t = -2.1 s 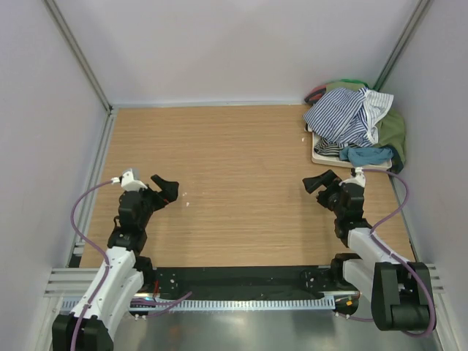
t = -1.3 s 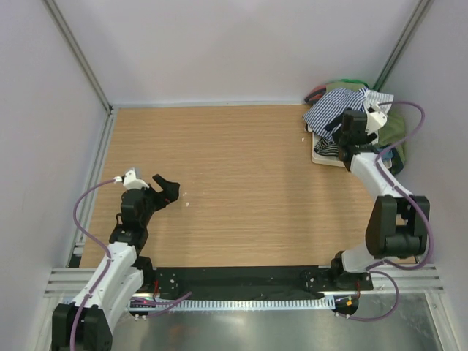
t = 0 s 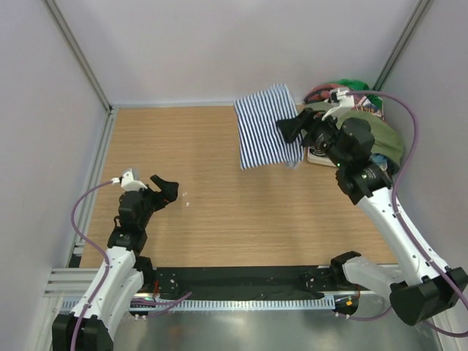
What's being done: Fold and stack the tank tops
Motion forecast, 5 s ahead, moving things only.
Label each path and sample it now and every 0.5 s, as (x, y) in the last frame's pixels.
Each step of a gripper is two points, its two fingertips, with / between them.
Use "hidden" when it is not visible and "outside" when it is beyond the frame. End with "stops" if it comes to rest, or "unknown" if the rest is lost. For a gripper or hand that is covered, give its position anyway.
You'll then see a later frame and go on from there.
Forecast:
blue and white striped tank top: (269, 127) (263, 199) (263, 200) (263, 200) (263, 200) (247, 186) (217, 159) (211, 174) (219, 200) stops
olive green garment: (361, 132) (350, 131) stops
robot's right gripper: (278, 121)/(298, 120) (277, 176)/(289, 177) (282, 167)/(300, 171) (285, 159)/(286, 160) (275, 146)/(291, 148) (288, 170)/(289, 170) (218, 151)/(218, 151) (258, 150)/(275, 147) (259, 189)/(277, 186) (250, 215)/(261, 211) (245, 218)/(255, 215)

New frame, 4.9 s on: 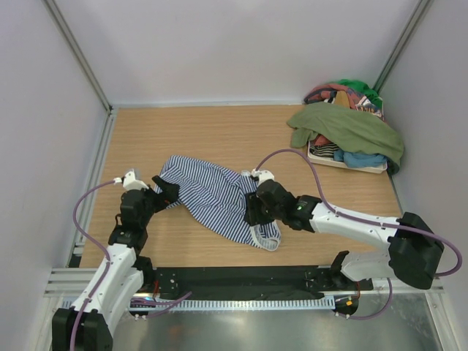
blue and white striped tank top: (219, 200) (219, 200) (220, 196) (224, 190) (229, 182) (229, 182) (229, 182) (229, 182) (225, 174) (217, 156) (253, 194)
robot's left gripper: (160, 194)/(177, 185) (160, 194)/(177, 184) (160, 194)/(177, 185) (161, 195)/(178, 186) (169, 188)/(181, 180) (183, 177)/(191, 173) (185, 178)/(186, 177) (181, 172)/(182, 172) (170, 161)/(170, 161) (131, 143)/(131, 143) (117, 148)/(117, 148)
robot's right gripper: (245, 218)/(256, 215) (246, 220)/(254, 218) (252, 216)/(252, 216) (280, 176)/(280, 176) (280, 199)/(280, 199) (278, 196)/(278, 196) (278, 196)/(278, 196) (279, 195)/(280, 195) (280, 164)/(280, 164) (284, 140)/(284, 140) (289, 149)/(290, 149)

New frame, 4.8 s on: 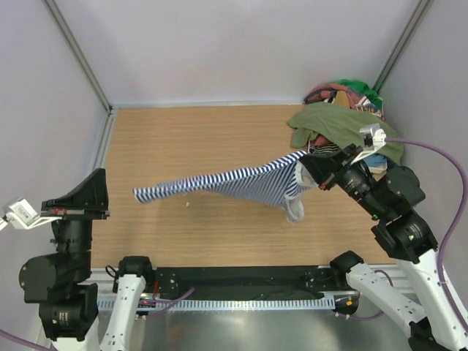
blue and white striped tank top: (240, 184) (267, 203) (278, 211) (279, 211) (279, 211) (279, 211) (278, 211) (277, 210) (276, 209) (267, 201) (236, 177)
robot's left gripper: (102, 164)/(103, 164) (155, 168)/(159, 165) (193, 192)/(199, 190) (265, 223)/(276, 230) (283, 228)/(292, 234) (283, 233)/(291, 238) (281, 239)/(283, 240) (275, 238)/(284, 243) (275, 235)/(275, 236) (226, 172)/(226, 172) (161, 138)/(161, 137)
robot's right gripper: (299, 153)/(299, 153) (282, 158)/(282, 158) (287, 160)/(287, 160) (295, 161)/(295, 161) (296, 166)/(296, 166) (296, 166)/(296, 166) (296, 167)/(297, 167) (297, 166)/(297, 166) (297, 166)/(297, 166) (298, 158)/(298, 158) (289, 119)/(289, 119)

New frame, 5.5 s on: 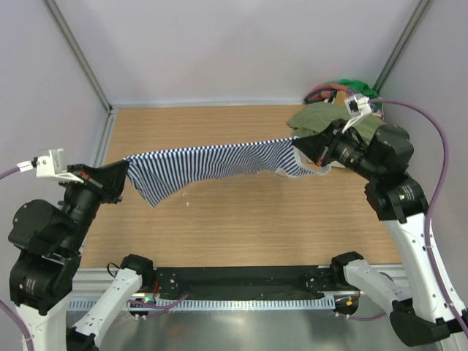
blue and white striped tank top: (219, 165) (223, 156) (218, 141) (229, 179) (239, 205) (238, 191) (238, 183) (238, 183) (233, 184) (226, 185) (218, 186)
robot's left gripper: (128, 158)/(128, 158) (151, 139)/(151, 139) (136, 111)/(136, 111) (125, 153)/(125, 153) (172, 163)/(172, 163) (169, 135)/(183, 125) (168, 180)/(182, 171) (172, 207)/(183, 199) (181, 204)/(182, 204) (155, 201)/(155, 201) (150, 201)/(150, 201)
robot's right gripper: (295, 139)/(295, 139) (294, 134)/(294, 134) (291, 103)/(292, 103) (308, 140)/(309, 140) (277, 154)/(277, 154) (261, 122)/(279, 128) (287, 163)/(301, 167) (295, 181)/(305, 185) (297, 185)/(307, 189) (297, 184)/(306, 187) (288, 172)/(297, 175)

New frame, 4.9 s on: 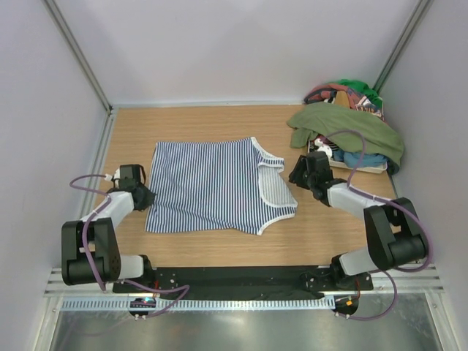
blue and white striped tank top: (218, 186) (216, 186) (217, 186) (218, 186) (218, 186) (218, 187) (223, 188) (227, 188) (227, 188) (226, 183) (226, 178)
robot's left gripper: (150, 202)/(151, 202) (149, 199)/(149, 199) (149, 200)/(149, 200) (149, 200)/(149, 200) (150, 200)/(150, 200) (148, 203)/(152, 198) (142, 206)/(154, 192) (149, 179)/(160, 167) (156, 168)/(166, 159) (164, 159)/(165, 158) (164, 149)/(166, 147)
robot's right gripper: (290, 176)/(300, 179) (280, 162)/(285, 164) (293, 152)/(294, 152) (296, 158)/(306, 162) (290, 186)/(301, 190) (293, 206)/(296, 207) (305, 194)/(315, 198) (275, 150)/(288, 153) (257, 138)/(270, 139) (259, 140)/(259, 140) (251, 124)/(263, 126)

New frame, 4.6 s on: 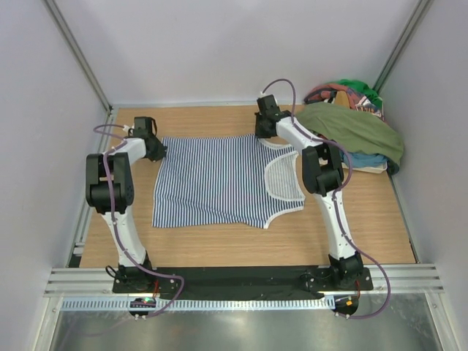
blue and white striped tank top: (225, 181) (227, 176) (228, 171) stops
robot's left gripper: (164, 156)/(164, 156) (159, 152)/(166, 145) (144, 173)/(158, 159) (156, 213)/(164, 204) (158, 218)/(164, 212) (161, 211)/(161, 211) (160, 209)/(160, 209) (157, 204)/(157, 204) stops
robot's right gripper: (259, 137)/(259, 137) (251, 124)/(265, 127) (254, 148)/(264, 148) (274, 206)/(279, 206) (275, 209)/(279, 209) (271, 215)/(280, 215) (269, 210)/(269, 210) (269, 199)/(270, 199) (263, 200)/(270, 200) (262, 209)/(270, 209) (263, 213)/(269, 212)

